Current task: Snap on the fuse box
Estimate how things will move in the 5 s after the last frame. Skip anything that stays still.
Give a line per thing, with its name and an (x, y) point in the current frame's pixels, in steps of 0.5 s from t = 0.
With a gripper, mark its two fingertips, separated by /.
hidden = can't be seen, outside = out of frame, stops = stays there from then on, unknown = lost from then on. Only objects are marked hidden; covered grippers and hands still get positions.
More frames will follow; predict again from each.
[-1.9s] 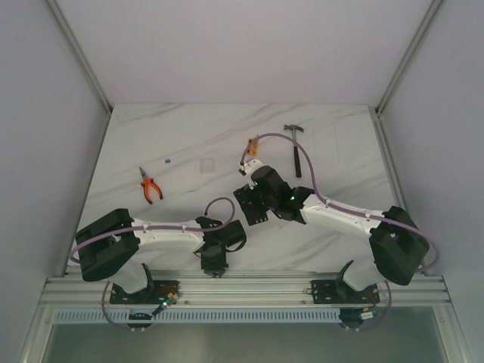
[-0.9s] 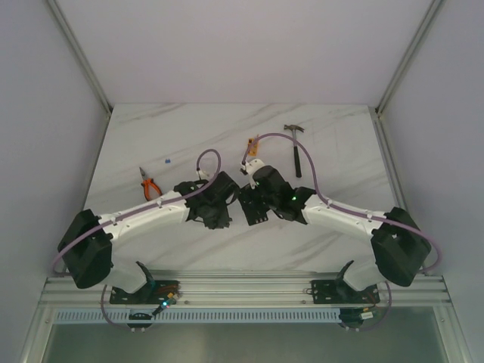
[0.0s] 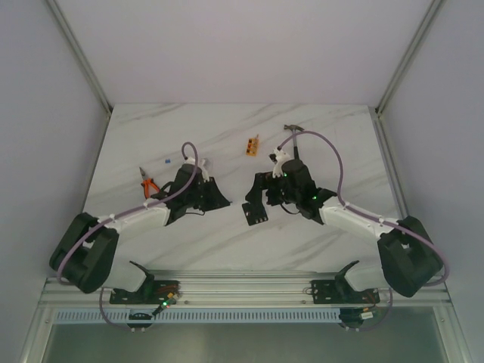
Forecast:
small blue fuse: (231, 202) (228, 189) (233, 185) (235, 185) (236, 186) (244, 193) (258, 205) (257, 205) hidden hidden hidden
robot's left gripper: (226, 203)/(228, 203) (225, 191)/(227, 191) (230, 186)/(232, 187) (232, 185)/(234, 186) (233, 186)/(235, 187) (230, 188)/(239, 193) (230, 203)/(242, 203) (235, 212)/(244, 209) (240, 214)/(246, 211) (243, 218)/(248, 215) (244, 219)/(249, 215)
robot's right gripper: (246, 197)/(265, 193) (240, 183)/(254, 185) (234, 182)/(243, 186) (233, 182)/(237, 184) (234, 181)/(235, 182) (244, 184)/(245, 184) (258, 205)/(260, 205) (261, 204)/(262, 203) (259, 207)/(261, 207) stops

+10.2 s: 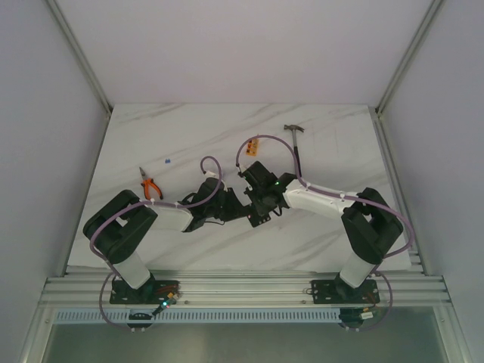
robot's left gripper: (246, 214)/(249, 213) (246, 214)/(249, 213) (247, 215)/(249, 214) (247, 217)/(249, 215) (249, 220)/(251, 219) stops

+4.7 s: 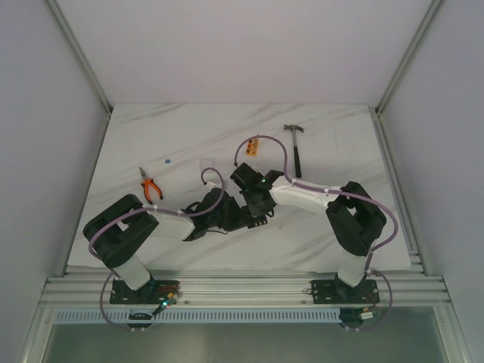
robot's left gripper: (250, 223)/(252, 222) (249, 222)/(252, 221) (239, 212)/(248, 209) (183, 177)/(201, 169) (160, 168)/(173, 162) (161, 163)/(170, 159) (166, 162)/(171, 160) (174, 172)/(178, 171) (196, 198)/(202, 197) (176, 191)/(187, 188) (177, 189)/(190, 187)
robot's right gripper: (258, 215)/(259, 215) (254, 215)/(259, 213) (257, 205)/(273, 200) (275, 190)/(300, 187) (276, 188)/(301, 184) (276, 187)/(300, 183) (275, 186)/(300, 182) (274, 188)/(299, 183) (272, 190)/(295, 185) (270, 193)/(293, 187) (269, 193)/(292, 188)

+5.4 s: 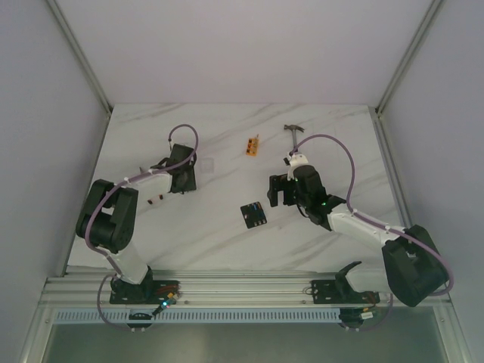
small blue fuse: hidden hidden hidden hidden (215, 197) (215, 197) (215, 197) (225, 201) (234, 204) stops
robot's left gripper: (184, 188)/(192, 187) (186, 189)/(191, 188) (203, 193)/(207, 193) (224, 196)/(228, 196) (193, 197)/(207, 194) (177, 203)/(195, 193) (179, 203)/(196, 191) (184, 202)/(201, 191) (197, 204)/(213, 194) (207, 202)/(219, 193) (222, 199)/(228, 194)
robot's right gripper: (269, 194)/(291, 188) (268, 194)/(291, 188) (268, 194)/(291, 188) (264, 198)/(285, 191) (237, 196)/(254, 186) (216, 193)/(225, 186) (214, 194)/(217, 191) (224, 196)/(224, 196) (238, 203)/(238, 203) (238, 199)/(238, 199) (237, 197)/(238, 197)

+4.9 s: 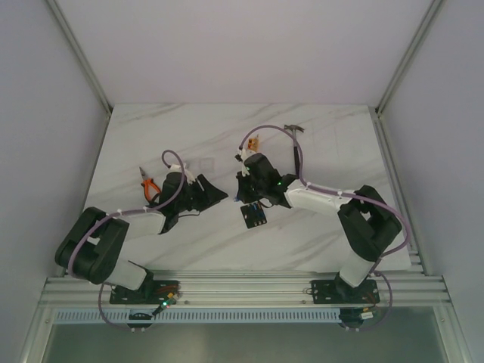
robot's left gripper: (220, 199)/(227, 194) (227, 198)/(231, 195) (229, 199)/(231, 197) (224, 200)/(227, 198) (211, 205)/(222, 197) (204, 204)/(217, 194) (204, 205)/(217, 194) (204, 206)/(218, 195) (204, 206)/(218, 195) (206, 205)/(219, 194) (212, 201)/(221, 193)
robot's right gripper: (238, 197)/(239, 197) (235, 198)/(235, 198) (233, 197)/(233, 197) (238, 200)/(238, 199) (242, 200)/(249, 197) (238, 203)/(246, 197) (239, 203)/(246, 199) (239, 203)/(245, 199) (239, 204)/(245, 200) (240, 203)/(244, 200) (239, 200)/(241, 199)

